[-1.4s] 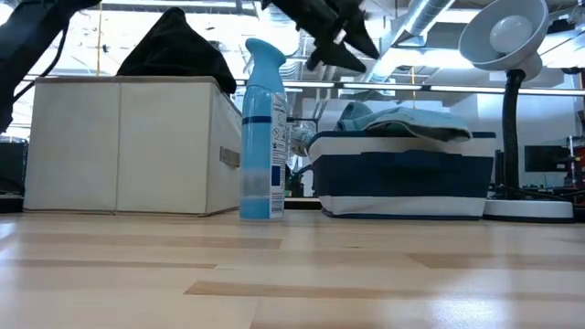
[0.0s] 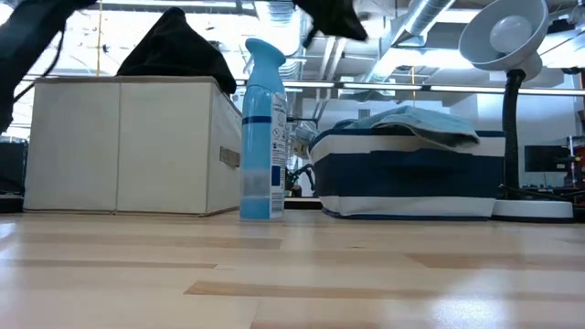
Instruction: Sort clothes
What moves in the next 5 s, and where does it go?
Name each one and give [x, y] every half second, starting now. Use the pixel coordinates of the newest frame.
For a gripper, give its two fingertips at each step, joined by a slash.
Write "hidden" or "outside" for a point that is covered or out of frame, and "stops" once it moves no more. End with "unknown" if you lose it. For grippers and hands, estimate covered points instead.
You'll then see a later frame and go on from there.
robot's left gripper: [367, 38]/[367, 38] outside [193, 64]/[193, 64] [189, 149]/[189, 149] [190, 163]/[190, 162] [209, 29]/[209, 29] [204, 7]/[204, 7] [187, 62]/[187, 62] [178, 86]/[178, 86] [169, 87]/[169, 87] [168, 93]/[168, 93]
robot's right gripper: outside outside outside outside outside outside outside [417, 30]/[417, 30] [447, 90]/[447, 90] [448, 94]/[447, 94] [449, 96]/[445, 99]

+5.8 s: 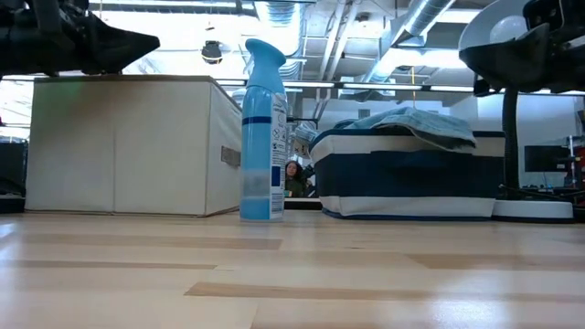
robot's left gripper: [161, 43]/[161, 43] [150, 57]/[150, 57] [149, 66]/[149, 66] [148, 74]/[148, 74] stops
robot's right gripper: [466, 56]/[461, 57] [485, 43]/[480, 46] [487, 58]/[482, 61] [488, 73]/[483, 75] stops

